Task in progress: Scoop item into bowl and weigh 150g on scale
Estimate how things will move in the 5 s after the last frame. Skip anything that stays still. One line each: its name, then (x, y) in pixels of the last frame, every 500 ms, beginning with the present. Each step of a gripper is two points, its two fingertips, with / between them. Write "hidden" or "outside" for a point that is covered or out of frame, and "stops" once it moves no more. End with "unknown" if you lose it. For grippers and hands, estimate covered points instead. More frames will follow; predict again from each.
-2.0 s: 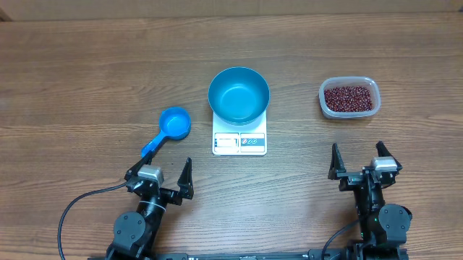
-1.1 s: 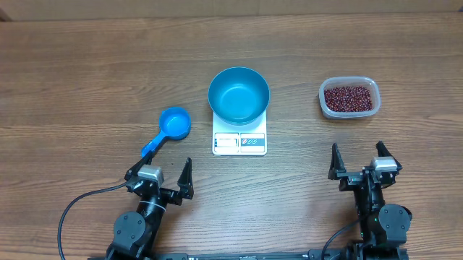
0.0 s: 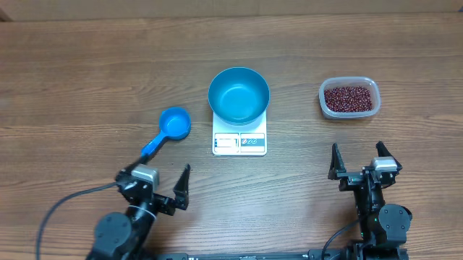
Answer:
robot's left gripper: (150, 156)/(188, 166) (132, 118)/(177, 131) (149, 98)/(188, 118) (148, 97)/(187, 118) (132, 112)/(171, 126) (140, 113)/(176, 127) (140, 115)/(173, 128) (149, 134)/(174, 144) (142, 132)/(167, 140) (152, 136)/(173, 142) (152, 137)/(172, 143)

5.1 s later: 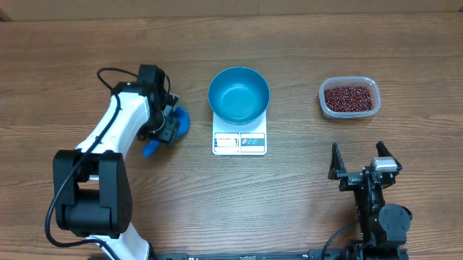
blue measuring scoop: (169, 128) (175, 128) (175, 123) (175, 123) (175, 123) (175, 123) (175, 123) (175, 123) (175, 122) (175, 121) (175, 117)
robot's left gripper: (151, 132)/(172, 139) (153, 124)/(174, 132) (160, 126)/(181, 133) (172, 129)/(196, 124) (173, 137)/(196, 112) (175, 144)/(193, 116) (179, 142)/(195, 115) (180, 142)/(195, 118) (179, 137)/(188, 121) (182, 131)/(184, 127) (182, 124)/(185, 121)

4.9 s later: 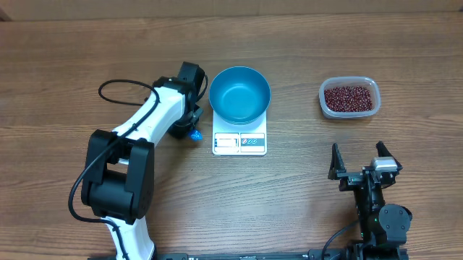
blue measuring scoop: (174, 121) (179, 100) (208, 110) (237, 121) (257, 128) (262, 127) (267, 126) (267, 126) (266, 126) (266, 126) (288, 125)
robot's left gripper: (181, 130)/(184, 127) (189, 105)/(193, 102) (214, 101)/(219, 98) (248, 119)/(253, 116) (280, 130)/(283, 126) (286, 128)/(290, 124) (285, 127)/(288, 123) (280, 127)/(283, 122) (281, 127)/(284, 123) (278, 132)/(287, 121) (260, 108)/(292, 80)
robot's right gripper: (336, 145)/(377, 143) (336, 145)/(377, 143) (324, 149)/(363, 140) (305, 165)/(310, 162) (307, 165)/(309, 164) (309, 140)/(318, 144) (287, 137)/(299, 139) (283, 128)/(294, 130) (284, 128)/(289, 129) (287, 130)/(287, 130) (300, 134)/(300, 134)

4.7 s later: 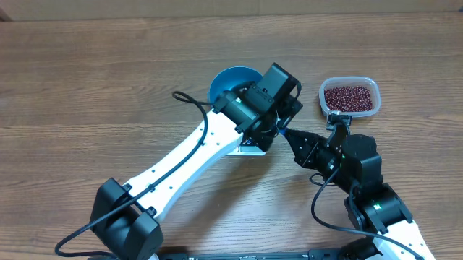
blue measuring scoop: (266, 126) (302, 124) (338, 122) (374, 120) (372, 118) (369, 115) stops
robot's left gripper: (270, 135)/(293, 106) (224, 114)/(262, 91) (200, 152)/(236, 142) (247, 153)/(247, 153) (249, 154)/(249, 154) (252, 136)/(252, 136) (248, 140)/(248, 140) (244, 136)/(244, 136) (244, 138)/(244, 138) stops
robot's right gripper: (289, 133)/(289, 133) (320, 126)/(320, 126) (360, 137)/(360, 137) (379, 136)/(379, 136) (374, 130)/(374, 130) stops

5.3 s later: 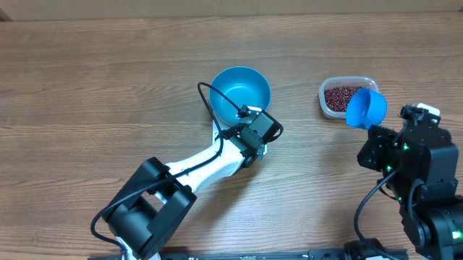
blue measuring scoop: (367, 115) (367, 116) (367, 123) (366, 131) (366, 132) (367, 114) (381, 61) hidden hidden hidden hidden
robot's left gripper: (243, 140)/(244, 140) (245, 141)/(246, 141) (220, 116)/(220, 116) (201, 138)/(201, 138) (185, 151)/(225, 170) stops
robot's right gripper: (374, 130)/(374, 130) (374, 130)/(374, 131) (374, 132)/(374, 132) (373, 144)/(373, 144) (373, 146)/(373, 146) (368, 131)/(368, 131) (378, 75)/(378, 75) (382, 77)/(382, 77) (369, 85)/(369, 85) (365, 82)/(365, 82) (360, 88)/(360, 88)

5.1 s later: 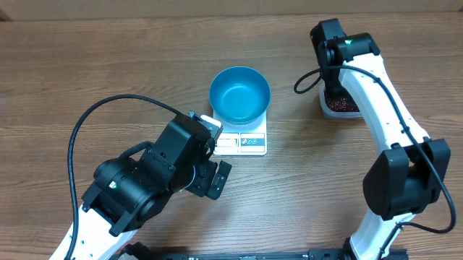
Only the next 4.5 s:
blue measuring scoop: hidden hidden (359, 95) (354, 95) (349, 96) stops
robot's right gripper: (359, 89)/(359, 89) (357, 90)/(357, 90) (348, 93)/(348, 93) (338, 95)/(338, 95) (334, 94)/(334, 94) (336, 92)/(336, 92) (338, 91)/(338, 91) (339, 92)/(339, 92) (343, 91)/(343, 91) (343, 91)/(343, 91)

